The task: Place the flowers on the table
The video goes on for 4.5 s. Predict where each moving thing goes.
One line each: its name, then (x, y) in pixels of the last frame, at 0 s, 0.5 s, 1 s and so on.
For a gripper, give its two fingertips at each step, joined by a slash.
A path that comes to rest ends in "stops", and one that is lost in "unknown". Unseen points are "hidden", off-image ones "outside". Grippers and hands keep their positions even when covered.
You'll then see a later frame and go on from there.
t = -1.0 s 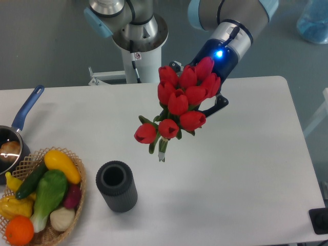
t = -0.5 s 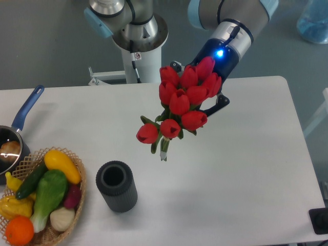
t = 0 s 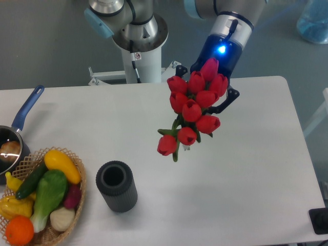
red tulip bouquet: (193, 110) (212, 119) (204, 138) (194, 148) (186, 153) (184, 157) (183, 159) (183, 162) (189, 166) (196, 170)
gripper: (197, 129)/(179, 121) (222, 127)/(204, 124) (219, 139)/(202, 137) (202, 142)/(187, 139) (196, 147)/(183, 144) (194, 149)/(181, 146) (194, 151)/(181, 148) (193, 155)/(179, 152) (201, 158)/(184, 154) (210, 159)/(184, 154)

